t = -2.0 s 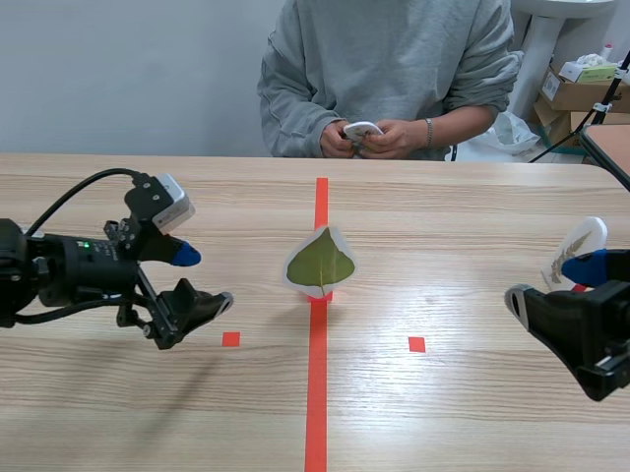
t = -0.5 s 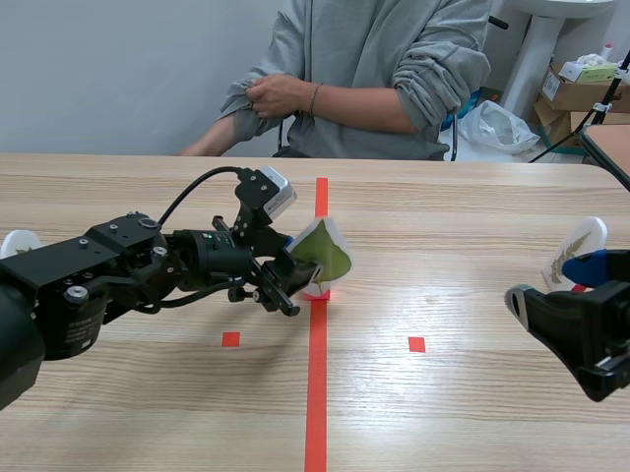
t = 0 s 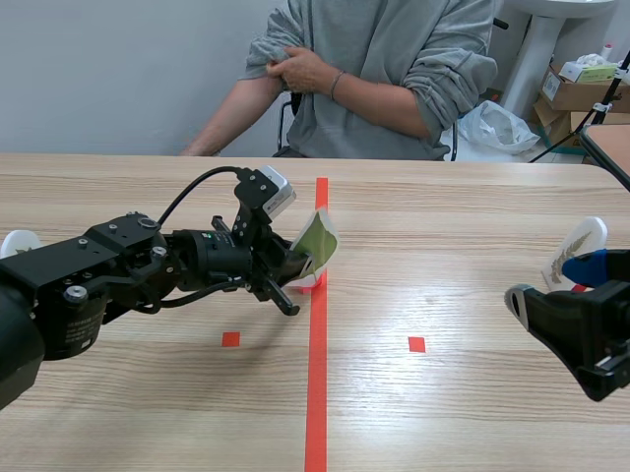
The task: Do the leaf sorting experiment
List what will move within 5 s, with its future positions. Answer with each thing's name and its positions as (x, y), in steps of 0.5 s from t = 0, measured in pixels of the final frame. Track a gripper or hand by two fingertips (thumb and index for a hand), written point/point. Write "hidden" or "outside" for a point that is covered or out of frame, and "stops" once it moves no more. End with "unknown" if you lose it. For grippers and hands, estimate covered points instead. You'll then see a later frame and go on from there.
broad green leaf card on pink base: (312, 252) (253, 237) (189, 225) (116, 226) (98, 230) (93, 227) stops
hand on the right: (285, 49)/(268, 69) (289, 71)/(276, 85) (293, 88)/(282, 98) outside outside outside outside outside outside outside outside
robot's left gripper: (305, 260)/(305, 260) (295, 249)/(295, 249) (181, 241)/(181, 241) (108, 242)/(108, 242) (94, 233)/(94, 233) (89, 238)/(89, 238) (76, 239)/(103, 241) (64, 207)/(114, 213) (85, 201)/(131, 222) (113, 260)/(159, 296) (124, 313)/(166, 354)
robot's right gripper: (517, 293)/(569, 268) (517, 293)/(569, 268) (517, 293)/(569, 268) (517, 293)/(569, 268) (517, 293)/(569, 268) (517, 293)/(569, 268) (517, 293)/(569, 268) (517, 293)/(569, 268) (518, 295)/(570, 269) (518, 295)/(570, 269) (531, 303)/(581, 284)

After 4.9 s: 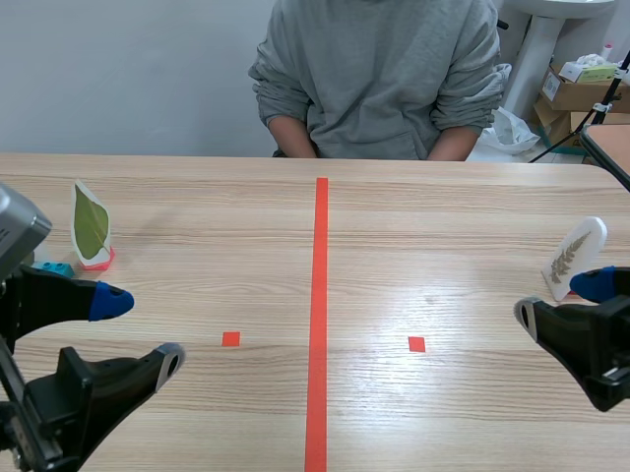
white compound-leaf card with green brick: hidden hidden (317, 224) (321, 259) (323, 264) (322, 258) stops
hand on the left: outside outside (299, 210)/(305, 221) (303, 253)/(311, 263) (304, 259)/(314, 269) (303, 255)/(312, 265) (298, 200)/(304, 209) (292, 122)/(294, 131) outside outside outside
robot's left gripper: (124, 311)/(167, 351) (124, 312)/(166, 352) (124, 312)/(166, 352) (124, 312)/(166, 352) (124, 311)/(166, 352) (124, 311)/(166, 352) (124, 311)/(166, 352) (124, 311)/(166, 352) (124, 311)/(166, 352) (123, 313)/(165, 353) (118, 325)/(160, 364)
robot's right gripper: (527, 305)/(578, 283) (534, 305)/(584, 287) (534, 305)/(584, 287) (534, 306)/(584, 287) (534, 313)/(584, 294) (534, 313)/(584, 294) (534, 313)/(584, 294) (534, 313)/(584, 294) (534, 313)/(584, 294) (531, 299)/(578, 279) (455, 284)/(492, 261)

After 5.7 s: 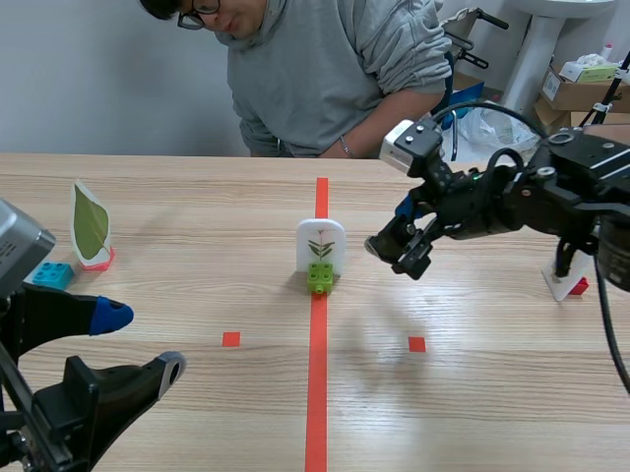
white compound-leaf card with green brick: (321, 255) (321, 255) (321, 255) (323, 246) (327, 235) (374, 244) (451, 267) (528, 290) (582, 314) (589, 317) (590, 317)
robot's right gripper: (366, 241)/(394, 213) (314, 254)/(341, 228) (302, 252)/(328, 228) (314, 239)/(321, 233) (317, 234)/(320, 232) (398, 198)/(402, 197) (506, 216)/(510, 216) (547, 270)/(552, 270) (608, 295)/(613, 296) (599, 295)/(626, 297) (591, 294)/outside

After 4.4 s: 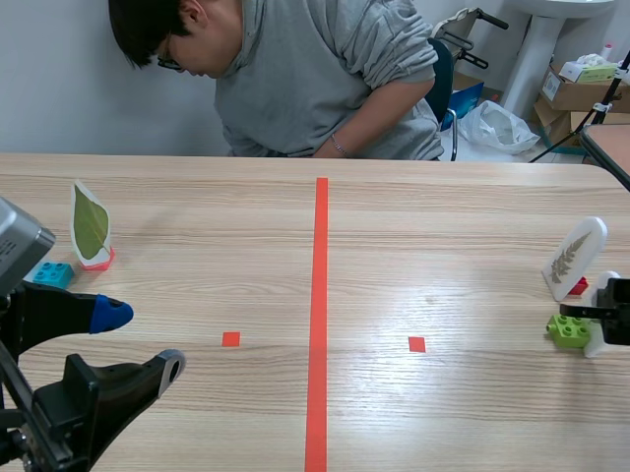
white narrow-leaf card with blue brick: hidden hidden hidden hidden hidden hidden (313, 187) (317, 246) (319, 285) (318, 291) (318, 291)
hand on the left: outside outside outside outside outside outside (305, 145)/(313, 158) (309, 204)/(320, 220) (311, 245)/(322, 264) (301, 236)/(300, 253) outside
robot's left gripper: (124, 323)/(167, 360) (124, 323)/(167, 360) (124, 323)/(167, 360) (124, 323)/(167, 360) (126, 308)/(169, 343) stops
robot's right gripper: (604, 295)/(621, 297) (593, 294)/outside (585, 291)/outside (559, 249)/(622, 237) (479, 281)/(523, 249) (432, 332)/(482, 285) (430, 327)/(479, 281) (434, 322)/(483, 278) stops

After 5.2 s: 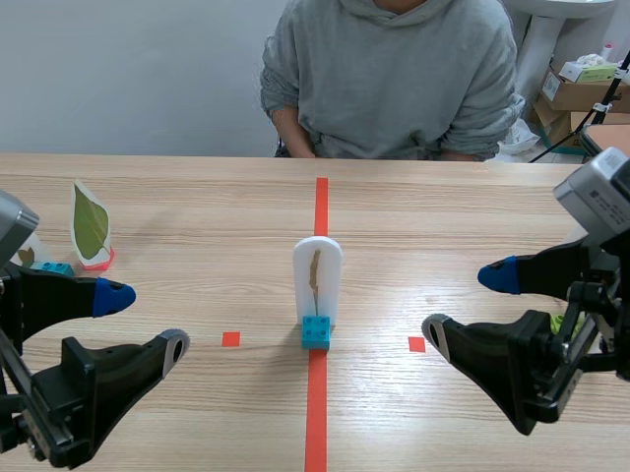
white narrow-leaf card with blue brick: (318, 291) (318, 291) (318, 291) (318, 291) (318, 291) (319, 292) (319, 292) (320, 293) (317, 291) (310, 290) (254, 249)
robot's left gripper: (126, 305)/(170, 339) (126, 305)/(170, 339) (118, 295)/(161, 324) (193, 296)/(228, 325) (236, 278)/(267, 304) (283, 284)/(317, 310) (302, 286)/(337, 314) (312, 295)/(325, 305) (318, 299)/(319, 300) (312, 298)/(313, 299) (260, 261)/(262, 262)
robot's right gripper: (434, 322)/(483, 278) (434, 322)/(483, 278) (471, 293)/(523, 252) (541, 307)/(597, 278) (595, 314)/outside stops

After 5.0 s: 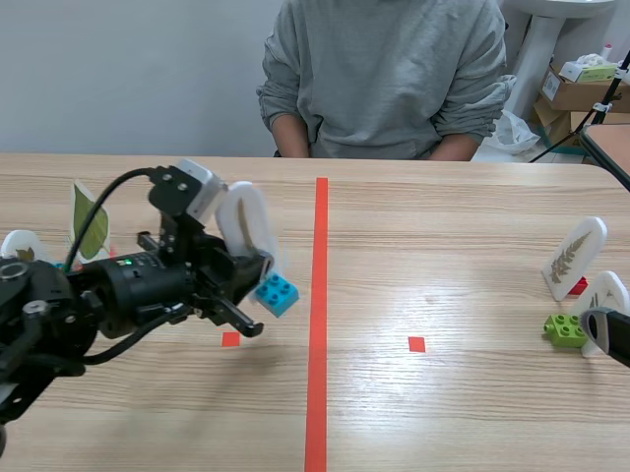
white narrow-leaf card with blue brick: (254, 249) (90, 224) (44, 237) (42, 255) (42, 264) stops
robot's left gripper: (260, 261)/(262, 262) (101, 241)/(104, 242) (53, 260)/(56, 260) (47, 273)/(50, 273) (50, 276)/(53, 276) (24, 276)/(79, 277) (4, 241)/(68, 249) (12, 184)/(81, 211) (64, 236)/(123, 272) (70, 285)/(127, 329) (74, 290)/(129, 331)
robot's right gripper: (595, 314)/outside (595, 314)/outside (595, 314)/outside (595, 314)/outside (595, 314)/outside (595, 314)/outside (595, 314)/outside (595, 312)/outside (594, 301)/outside stops

